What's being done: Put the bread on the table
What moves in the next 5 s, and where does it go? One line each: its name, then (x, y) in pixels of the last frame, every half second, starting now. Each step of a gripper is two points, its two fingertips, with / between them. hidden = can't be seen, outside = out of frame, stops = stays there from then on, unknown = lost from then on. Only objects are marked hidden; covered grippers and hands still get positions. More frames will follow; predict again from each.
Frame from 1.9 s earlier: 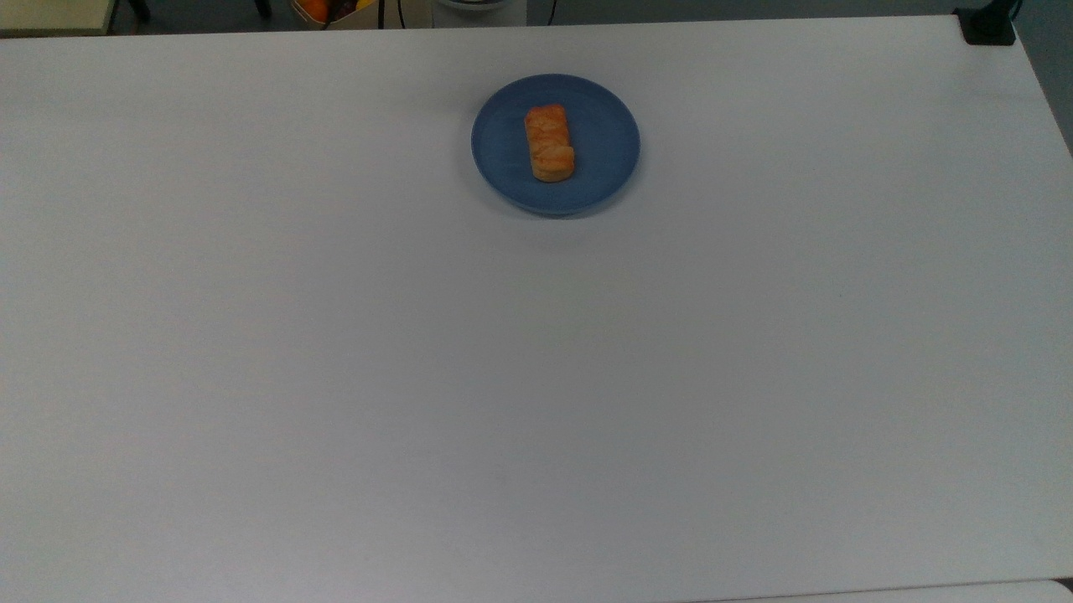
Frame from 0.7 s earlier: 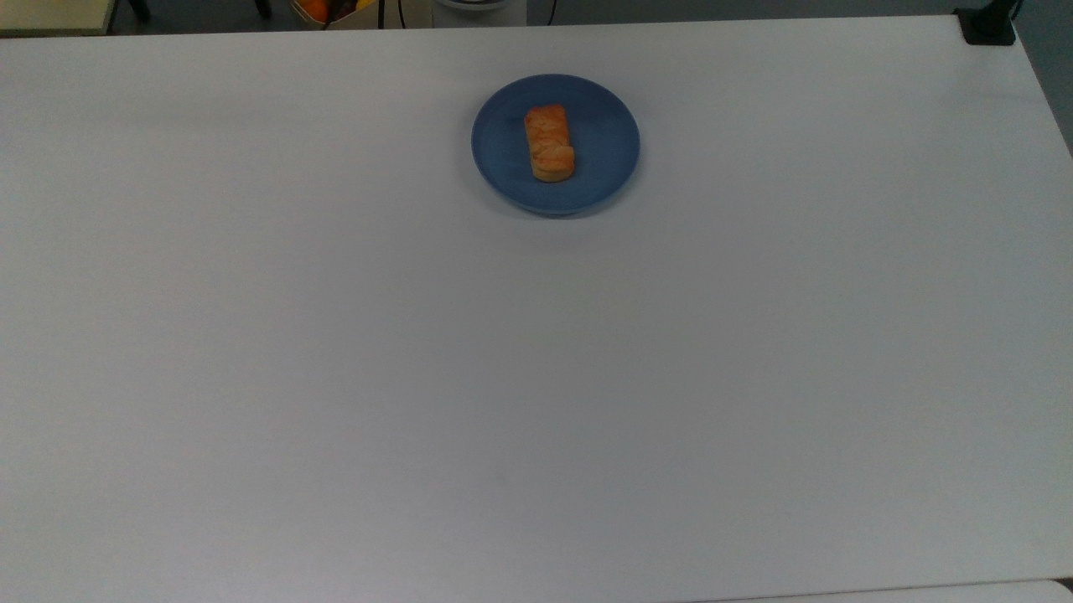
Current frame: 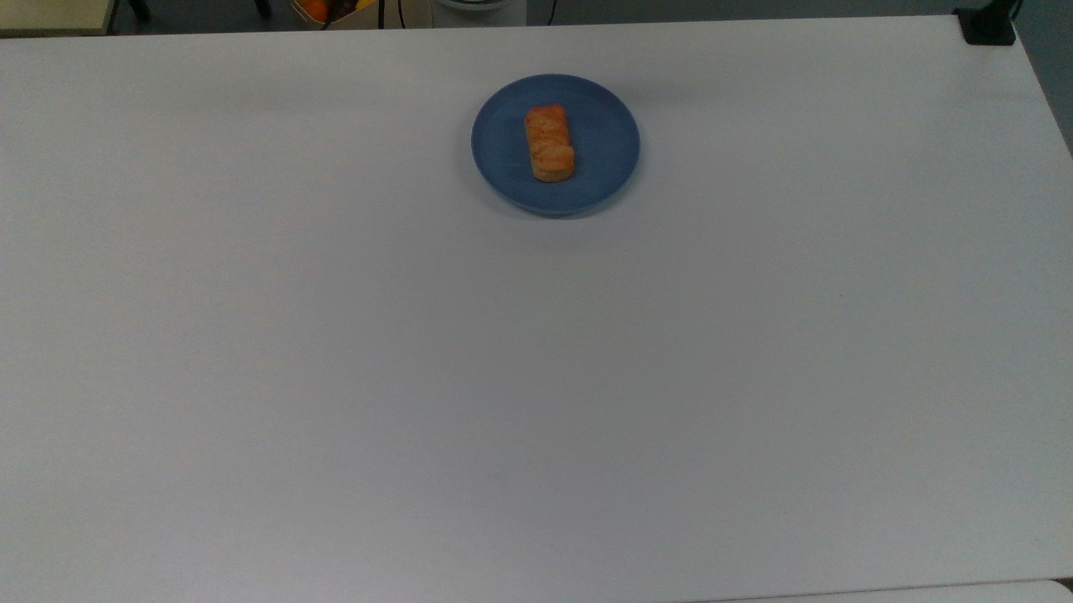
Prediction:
golden bread pastry: (550, 142) (550, 142) (550, 142) (550, 142) (550, 142) (550, 142) (550, 143) (549, 143) (550, 129) (546, 94) (478, 89)
black two-finger gripper: outside (534, 41)/(620, 40) (543, 87)/(622, 90) (524, 118)/(598, 123) (511, 131)/(584, 135) (512, 137)/(579, 140) (522, 140)/(570, 142) (532, 137)/(563, 139) (540, 119)/(560, 121) (538, 80)/(556, 82) (469, 71)/(489, 73)

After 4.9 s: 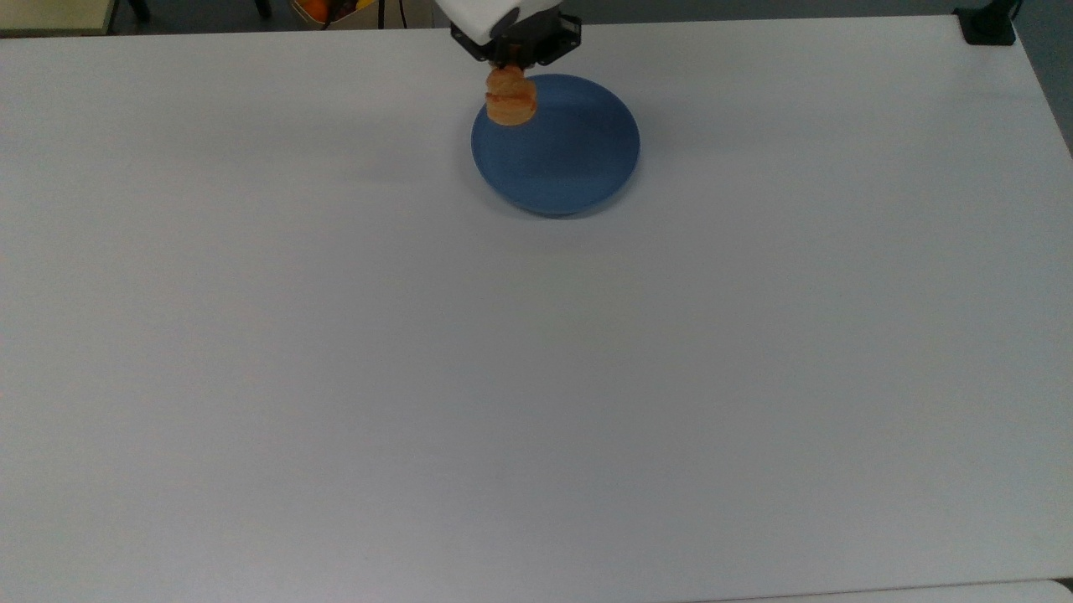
golden bread pastry: (513, 87) (353, 98) (218, 179) (175, 267) (165, 319) (164, 334) (163, 340) (178, 355) stops
black two-finger gripper: (505, 69)/(523, 70) (344, 79)/(366, 83) (213, 165)/(237, 171) (174, 257)/(196, 264) (163, 309)/(184, 316) (161, 324)/(181, 330) (160, 330)/(183, 337) (140, 338)/(199, 345) (128, 334)/(211, 342) (104, 325)/(199, 335) (214, 284)/(311, 296)

